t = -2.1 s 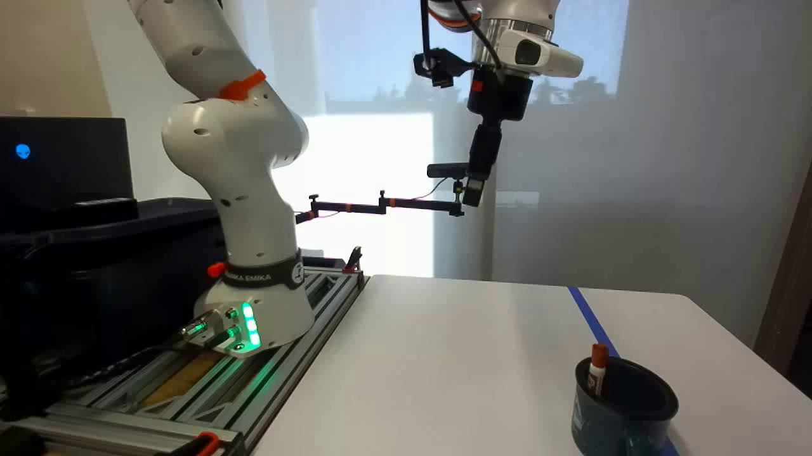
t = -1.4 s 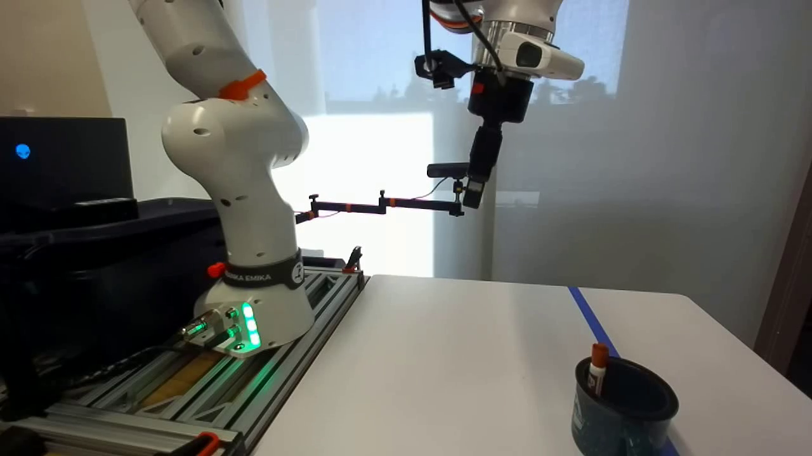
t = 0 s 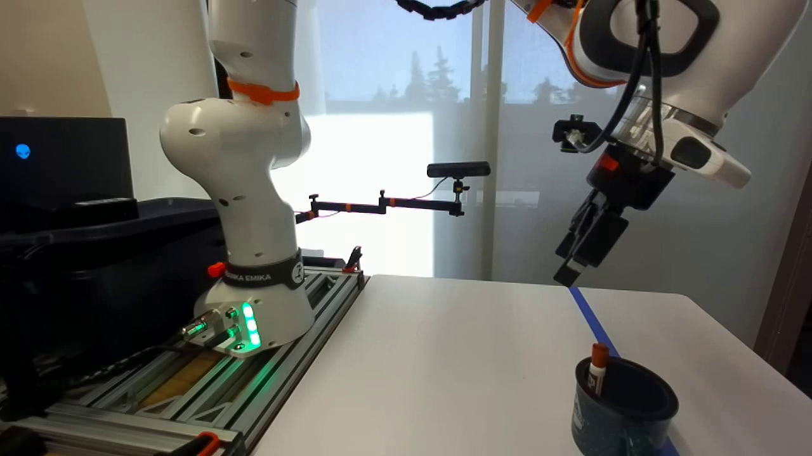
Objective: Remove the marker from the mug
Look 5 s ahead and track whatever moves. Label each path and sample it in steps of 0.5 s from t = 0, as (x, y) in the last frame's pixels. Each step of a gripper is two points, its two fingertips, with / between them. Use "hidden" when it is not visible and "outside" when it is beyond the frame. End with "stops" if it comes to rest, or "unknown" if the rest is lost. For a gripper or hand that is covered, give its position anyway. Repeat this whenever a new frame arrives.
Expo marker with red-brown cap: (594, 386) (594, 386) (594, 386) (594, 386) (594, 386) (594, 386) (593, 383) (603, 365) (619, 314) (603, 275) (578, 296)
gripper: (562, 284)/(561, 259) (570, 308)/(575, 283) (573, 335)/(581, 305) (587, 359)/(593, 325) (595, 373)/(599, 336) (591, 374)/(594, 348) (590, 366)/(591, 358) (598, 350)/(599, 342) (620, 295)/(619, 289) (598, 255)/(597, 249) (565, 288)/(564, 281)

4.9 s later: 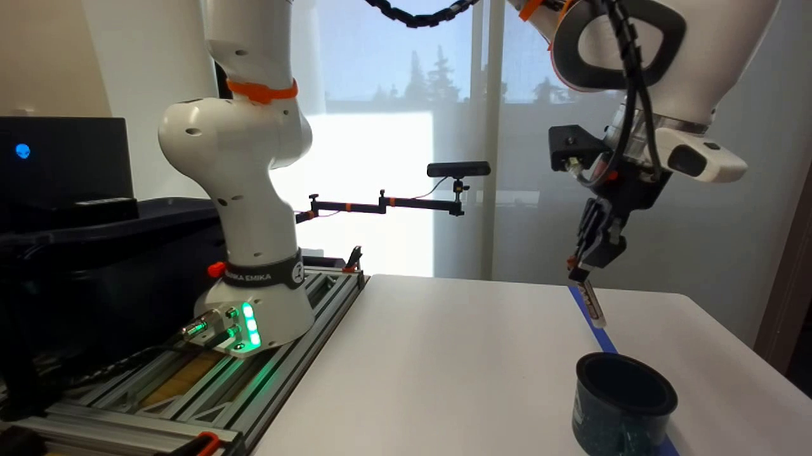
Expo marker with red-brown cap: (587, 293) (551, 304) (536, 323) (535, 343) (545, 357) (541, 377) stops
gripper: (577, 280)/(576, 273) (539, 300)/(537, 292) (523, 322)/(520, 313) (524, 342)/(518, 334) (534, 361)/(528, 352) (522, 391)/(517, 382) (521, 392)/(517, 383) (519, 395)/(510, 374) (530, 360)/(519, 327) (537, 320)/(534, 294) (537, 320)/(535, 293)

